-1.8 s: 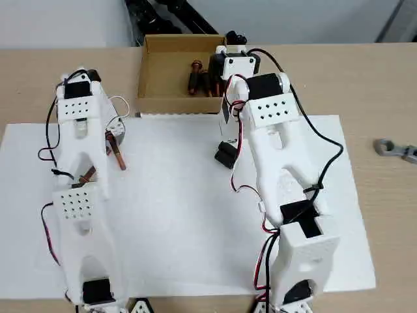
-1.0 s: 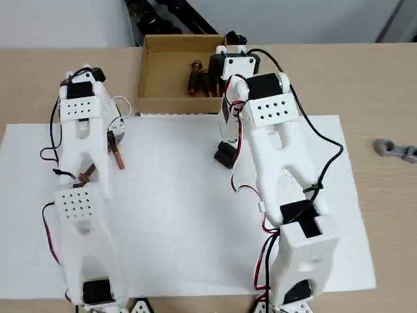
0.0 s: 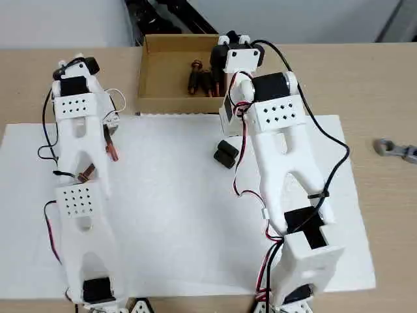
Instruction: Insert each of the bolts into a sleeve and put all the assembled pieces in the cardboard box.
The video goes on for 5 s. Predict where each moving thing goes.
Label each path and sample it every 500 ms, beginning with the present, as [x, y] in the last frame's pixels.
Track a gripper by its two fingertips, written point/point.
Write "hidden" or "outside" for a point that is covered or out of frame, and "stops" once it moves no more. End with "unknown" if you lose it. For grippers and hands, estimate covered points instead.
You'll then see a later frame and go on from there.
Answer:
copper bolt: [109, 142] [117, 112] [104, 111] [88, 139] [71, 152] [60, 156] stops
black sleeve: [224, 159] [224, 159] [224, 159] [224, 159] [224, 159] [222, 161] [218, 166] [214, 171] [212, 174] stops
left gripper: [100, 136]/[111, 132] [109, 104]/[121, 101] [96, 101]/[108, 99] [78, 129]/[92, 124] [60, 144]/[75, 140] [49, 150]/[65, 147] stops
right gripper: [227, 133]/[241, 131] [228, 133]/[242, 131] [235, 157]/[250, 152] [227, 163]/[242, 154] [222, 162]/[236, 151] [218, 164]/[232, 151] [214, 168]/[229, 153] [206, 173]/[220, 158] [203, 178]/[215, 166] stops

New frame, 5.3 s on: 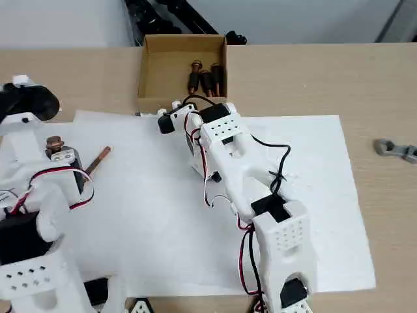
copper bolt: [60, 156] [56, 148] [54, 136] [86, 117] [137, 98] [176, 93] [182, 85] [191, 90] [206, 101] [206, 104] [206, 109]
black sleeve: [212, 173] hidden [175, 142] [189, 142] [208, 141] [205, 135] [205, 137] [205, 137] hidden hidden hidden
left gripper: [49, 150]/[65, 147] [44, 142]/[60, 138] [41, 129]/[57, 125] [75, 108]/[91, 105] [129, 87]/[146, 86] [168, 86]/[185, 89] [172, 76]/[192, 78] [181, 82]/[202, 84] [197, 93]/[216, 97] [196, 96]/[216, 101] [197, 101]/[216, 105]
right gripper: [205, 177]/[213, 166] [186, 173]/[196, 163] [171, 157]/[183, 147] [182, 148]/[197, 137] [199, 145]/[215, 134] [194, 134]/[211, 125] [195, 137]/[211, 127] stops

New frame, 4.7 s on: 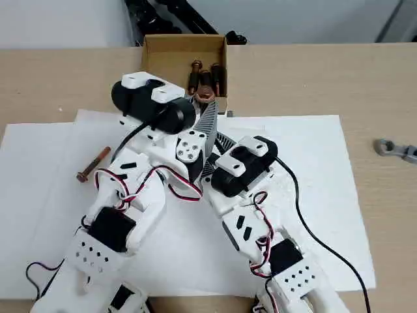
copper bolt: [205, 104] [207, 112] [206, 124] [209, 125] [219, 107] [227, 93] hidden hidden hidden [178, 74] [158, 71]
black sleeve: hidden hidden hidden [209, 130] [219, 111] [226, 96] hidden hidden hidden [177, 77] [157, 74]
left gripper: [195, 96]/[215, 101] [198, 104]/[216, 107] [196, 121]/[221, 122] [179, 129]/[207, 128] [142, 121]/[165, 121] [110, 117]/[129, 117] [99, 127]/[115, 126] [87, 137]/[100, 136] [88, 140]/[103, 140] [89, 143]/[106, 143] [85, 159]/[102, 157]
right gripper: [195, 138]/[211, 128] [195, 138]/[212, 128] [196, 138]/[212, 129] [200, 130]/[216, 122] [210, 110]/[226, 103] [215, 90]/[231, 86] [203, 74]/[217, 71] [190, 58]/[203, 56] [192, 66]/[208, 63] [193, 74]/[212, 69] [207, 95]/[226, 90]

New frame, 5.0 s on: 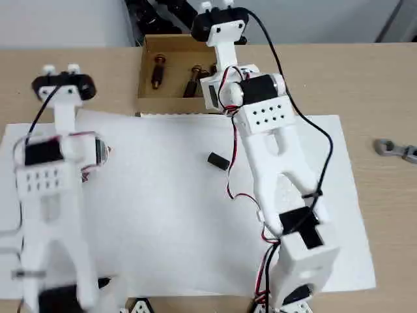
copper bolt: [94, 164] hidden [94, 164] [95, 162] [96, 160] [100, 155] [113, 159] [122, 164] [124, 166] [126, 167] [125, 169]
left gripper: [85, 159]/[102, 157] [88, 165]/[106, 169] [74, 166]/[88, 173] [77, 165]/[89, 172] [81, 163]/[90, 171] [84, 155]/[89, 167] [96, 154]/[96, 168] [104, 156]/[102, 170] [107, 157]/[104, 171] [109, 158]/[106, 173] [107, 157]/[110, 167]
right gripper: [207, 95]/[226, 90] [223, 114]/[242, 109] [225, 117]/[244, 112] [225, 117]/[244, 112] [225, 117]/[244, 112] [226, 120]/[245, 114] [226, 124]/[245, 118] stops

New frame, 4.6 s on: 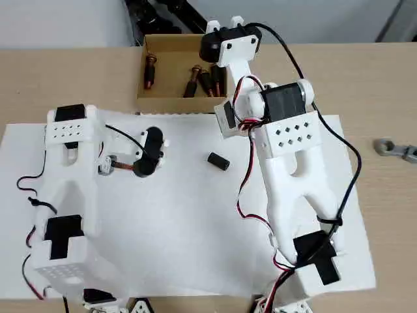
copper bolt: [126, 167] [125, 169] [123, 172] [122, 174] [122, 174] [122, 174] [125, 175] [128, 176] [129, 178] stops
left gripper: [109, 158]/[107, 173] [106, 157]/[111, 166] [103, 155]/[115, 159] [100, 157]/[117, 155] [96, 168]/[112, 161] [93, 179]/[106, 166] [99, 178]/[110, 166] [104, 177]/[113, 166] [108, 179]/[116, 168] [111, 181]/[119, 170] [115, 183]/[122, 173]
right gripper: [225, 127]/[244, 120] [225, 127]/[244, 120] [225, 127]/[244, 120] [224, 127]/[243, 121] [220, 130]/[238, 124] [215, 134]/[233, 127] [213, 134]/[231, 127] stops

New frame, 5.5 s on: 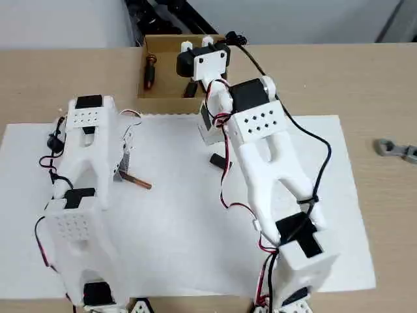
copper bolt: [130, 179] [130, 179] [112, 158] [91, 144] [88, 142] [86, 141] [80, 138] [75, 132] [91, 125] [136, 107] [138, 93]
black sleeve: [221, 162] [221, 162] [221, 162] [221, 162] [220, 162] [221, 162] [222, 162] hidden [225, 93] hidden [226, 149]
white paper sheet: [163, 203] [163, 203] [163, 203] [163, 203] [163, 203] [161, 203] [156, 206] stops
left gripper: [117, 181]/[124, 171] [117, 179]/[124, 170] [97, 155]/[108, 146] [78, 138]/[88, 130] [75, 135]/[85, 127] [74, 135]/[84, 127] [67, 131]/[78, 123] [58, 124]/[71, 115] [70, 116]/[87, 108] [123, 100]/[144, 98] [126, 85]/[149, 83]
right gripper: [208, 139]/[226, 132] [207, 142]/[226, 133] [209, 155]/[227, 144] [213, 165]/[227, 152] [215, 167]/[224, 155] [215, 167]/[223, 156] [214, 158]/[222, 148] [211, 130]/[224, 121] [221, 108]/[239, 99] [232, 146]/[251, 135] [214, 151]/[234, 140]

